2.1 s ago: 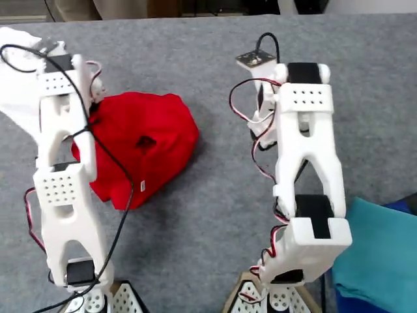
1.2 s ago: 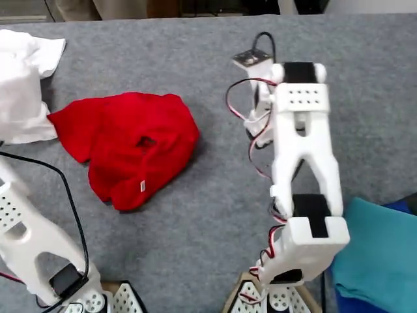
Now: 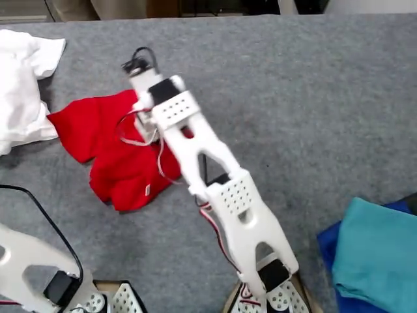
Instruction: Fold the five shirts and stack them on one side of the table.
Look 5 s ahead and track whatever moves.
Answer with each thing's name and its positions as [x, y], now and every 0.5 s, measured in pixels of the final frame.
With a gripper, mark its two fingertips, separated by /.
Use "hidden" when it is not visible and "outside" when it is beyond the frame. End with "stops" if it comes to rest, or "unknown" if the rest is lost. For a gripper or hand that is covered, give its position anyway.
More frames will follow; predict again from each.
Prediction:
red t-shirt: [129, 143] [177, 135] [221, 131] [230, 136] [230, 136] [230, 135] [230, 135] [231, 131] [237, 129] [241, 131] [241, 132]
left gripper: outside outside outside [60, 140]/[18, 156] [68, 152]/[26, 169] [70, 159]/[30, 175] [69, 162]/[31, 175] [104, 162]/[73, 170] [147, 146]/[119, 154] [166, 136]/[142, 145] [170, 139]/[151, 145]
right gripper: [155, 129]/[162, 126] [216, 125]/[222, 123] [266, 127]/[275, 126] [241, 123]/[262, 118] [190, 106]/[218, 99] [189, 98]/[208, 96] [199, 83]/[209, 82] [225, 56]/[231, 56] [270, 46]/[276, 47] [288, 54]/[294, 56] [287, 58]/[293, 60]

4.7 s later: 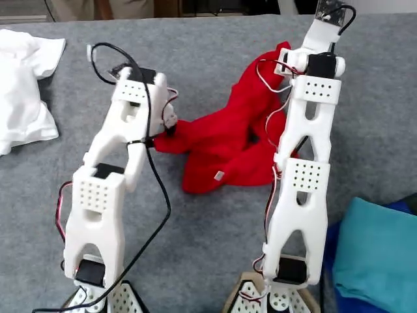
red t-shirt: [241, 132] [241, 132] [237, 129] [218, 118] [203, 110] [206, 110] [208, 110] [225, 106] [210, 107] [184, 110] [200, 111]
left gripper: [171, 136]/[149, 145] [167, 140]/[152, 145] [157, 131]/[152, 134] [148, 84]/[143, 88] [131, 48]/[126, 52] [85, 54]/[79, 57] [38, 60]/[32, 61] [11, 74]/[9, 75] [0, 88]/[0, 90] [0, 96]/[0, 98] [0, 104]/[0, 107]
right gripper: [287, 58]/[293, 60] [287, 58]/[293, 60] [287, 57]/[293, 59] [291, 52]/[298, 54] [302, 45]/[308, 46] [338, 28]/[346, 29] [374, 11]/[383, 12] [401, 3]/[407, 3] [386, 0]/[393, 0] [352, 0]/[362, 0] [377, 6]/[387, 7]

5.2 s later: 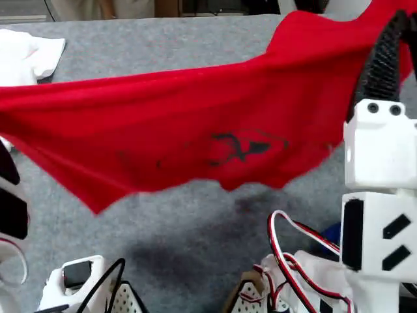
red t-shirt: [212, 116] [186, 166] [178, 185] stops
left gripper: [0, 124]/[0, 127] [33, 110]/[29, 113] [89, 132]/[84, 133] [114, 143]/[109, 144] [119, 145]/[113, 147] stops
right gripper: [401, 12]/[413, 14] [329, 59]/[346, 60] [275, 102]/[301, 102] [221, 112]/[246, 107] [206, 114]/[231, 109] [202, 115]/[227, 110] [208, 115]/[226, 111] [215, 115]/[226, 113] [218, 116]/[225, 115] [210, 120]/[220, 119] [209, 122]/[216, 120]

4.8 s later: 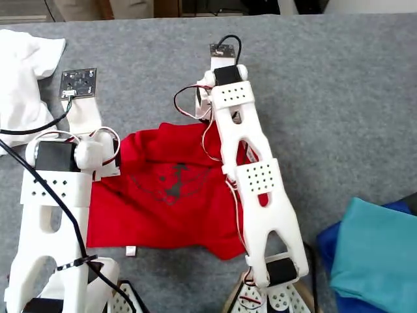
red t-shirt: [180, 187] [180, 186] [182, 181] [185, 166] [191, 138] [205, 149] [206, 135] [200, 120] [206, 123] [211, 141] [206, 160]
left gripper: [118, 146]/[113, 147] [118, 146]/[113, 147] [116, 141]/[111, 142] [100, 120]/[93, 121] [47, 110]/[39, 110] [7, 147]/[6, 148] [0, 114]/[0, 116] [38, 93]/[33, 95] [80, 100]/[74, 102] [101, 130]/[95, 132] [110, 167]/[105, 169]
right gripper: [208, 122]/[216, 120] [211, 119]/[217, 118] [221, 100]/[227, 99] [243, 65]/[250, 64] [291, 19]/[303, 20] [356, 37]/[374, 40] [342, 9]/[362, 9] [296, 0]/[307, 0] [275, 3]/[283, 2] [279, 31]/[286, 31] [285, 91]/[293, 91]

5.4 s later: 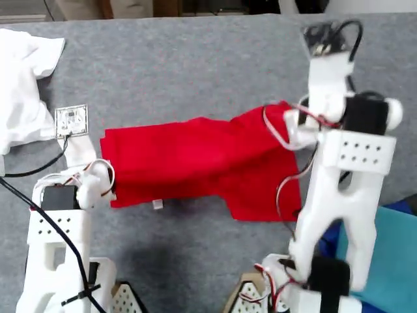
left gripper: [113, 184]/[108, 186] [113, 190]/[108, 192] [118, 173]/[105, 182] [123, 157]/[101, 172] [125, 149]/[101, 165] [123, 154]/[106, 162] [121, 156]/[110, 160] [122, 156]/[110, 160] [122, 155]/[110, 160] [123, 150]/[104, 156] [122, 161]/[101, 166]
right gripper: [293, 123]/[300, 123] [284, 192]/[291, 193] [279, 174]/[294, 175] [274, 155]/[297, 158] [271, 139]/[296, 142] [271, 127]/[290, 128] [275, 119]/[289, 119] [283, 116]/[294, 118] [292, 114]/[300, 116] [304, 107]/[317, 109] [307, 144]/[322, 146]

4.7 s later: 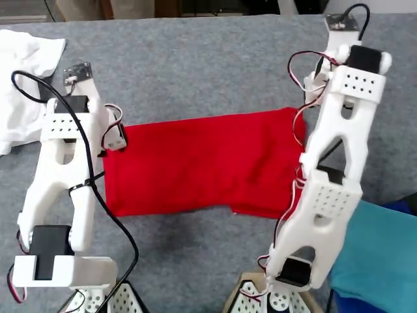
left gripper: [124, 147]/[101, 155] [121, 171]/[101, 173] [122, 192]/[108, 194] [116, 192]/[103, 195] stops
right gripper: [309, 103]/[324, 106] [306, 171]/[321, 172] [264, 205]/[278, 199] [240, 188]/[253, 181] [241, 191]/[255, 184] [243, 193]/[257, 187] [243, 193]/[256, 187] [243, 191]/[255, 186] [248, 193]/[260, 188] [233, 175]/[246, 176] [230, 183]/[244, 187]

